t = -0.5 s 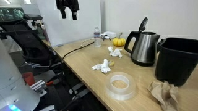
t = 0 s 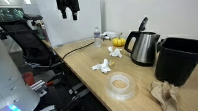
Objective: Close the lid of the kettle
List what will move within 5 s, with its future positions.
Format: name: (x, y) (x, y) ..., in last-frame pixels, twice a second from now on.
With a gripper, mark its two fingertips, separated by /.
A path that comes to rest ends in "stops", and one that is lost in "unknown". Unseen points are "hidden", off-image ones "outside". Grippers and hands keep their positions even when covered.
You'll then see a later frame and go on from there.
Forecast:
gripper: (75, 20)/(66, 19) (88, 18)/(81, 17) (103, 9)/(97, 9) (104, 9)/(98, 10) (116, 5)/(111, 5) (128, 8)/(126, 8) (135, 10)/(135, 9) (140, 13)/(140, 13) (144, 17)/(144, 17) (143, 19)/(143, 19) (144, 20)/(144, 20)

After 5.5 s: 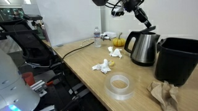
gripper: (149, 26)/(149, 26) (154, 31)/(154, 31) (155, 31)/(155, 31) (156, 18)/(156, 18) (149, 10)/(149, 10) (130, 14)/(130, 14) (118, 16)/(118, 16) stops

